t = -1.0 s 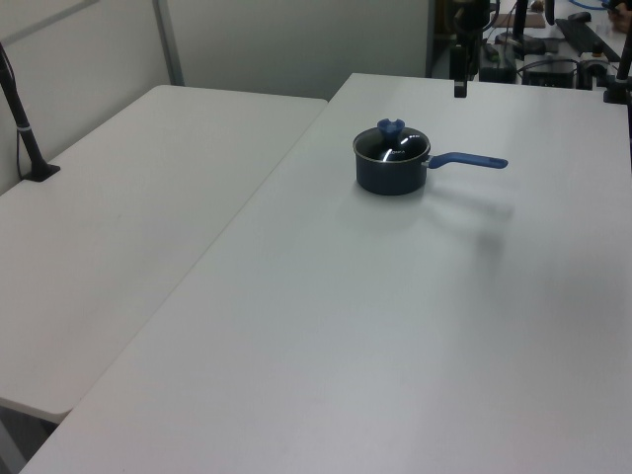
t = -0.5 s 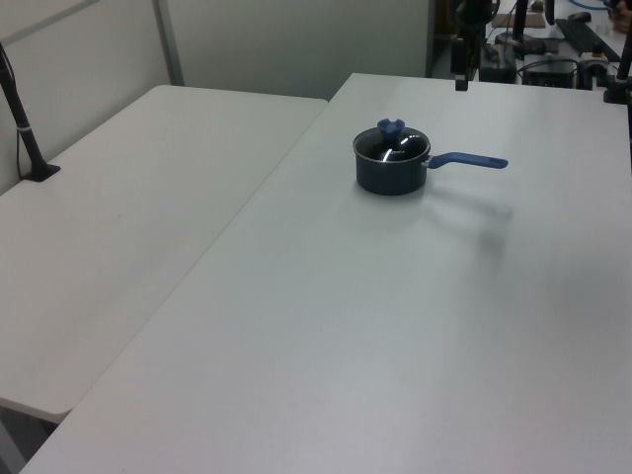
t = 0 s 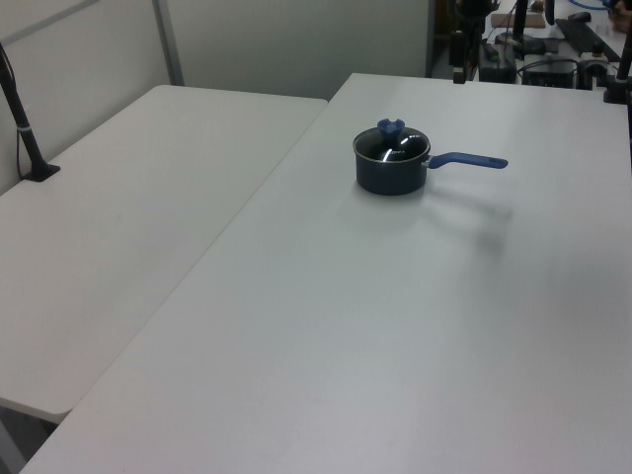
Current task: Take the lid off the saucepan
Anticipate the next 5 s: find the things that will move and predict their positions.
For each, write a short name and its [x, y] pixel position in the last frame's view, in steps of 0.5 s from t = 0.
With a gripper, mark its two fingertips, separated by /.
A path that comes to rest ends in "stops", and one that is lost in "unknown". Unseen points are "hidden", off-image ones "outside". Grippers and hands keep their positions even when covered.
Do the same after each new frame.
glass lid with blue knob: [391, 142] [391, 142] [391, 142] [391, 142] [391, 142] [391, 143] [390, 139] [386, 124] [375, 138] [366, 176] [360, 224]
gripper: [472, 62]/[459, 84] [444, 60]/[429, 78] [426, 86]/[415, 104] [407, 107]/[396, 125] [392, 120]/[382, 138] [387, 124]/[381, 137] [387, 121]/[381, 134] [383, 101]/[377, 113] [371, 113]/[367, 128] [357, 153]/[355, 169] [350, 202]/[348, 219]

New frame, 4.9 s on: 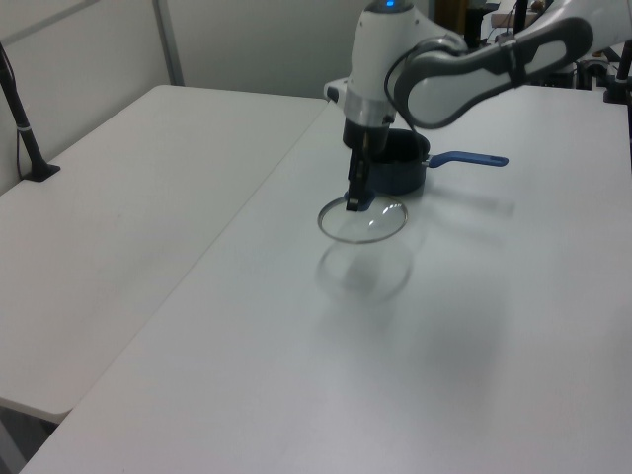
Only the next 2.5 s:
glass lid with blue knob: [362, 216] [350, 257] [347, 271] stops
gripper: [353, 192]/[351, 210] [342, 234]/[339, 254] [339, 248]/[335, 268] [342, 237]/[333, 267] [381, 165]/[368, 191] [436, 99]/[419, 120]

